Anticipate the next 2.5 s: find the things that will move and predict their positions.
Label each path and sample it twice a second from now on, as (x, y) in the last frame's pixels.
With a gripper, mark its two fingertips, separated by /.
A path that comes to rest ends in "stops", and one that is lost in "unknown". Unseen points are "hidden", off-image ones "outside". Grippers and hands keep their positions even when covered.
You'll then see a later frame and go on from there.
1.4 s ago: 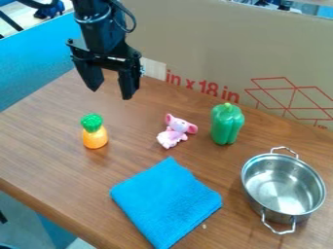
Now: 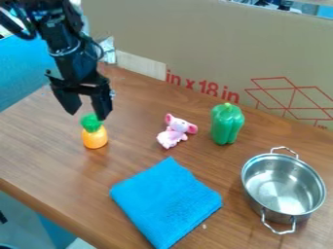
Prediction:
toy pineapple: (94, 132) (91, 131) (91, 115) (96, 76) (100, 79) (101, 85)
black robot gripper: (73, 114)/(101, 120) (74, 125)/(98, 130) (77, 116)/(98, 119) (83, 77)/(103, 78) (88, 79)/(108, 81) (90, 86)/(108, 88)

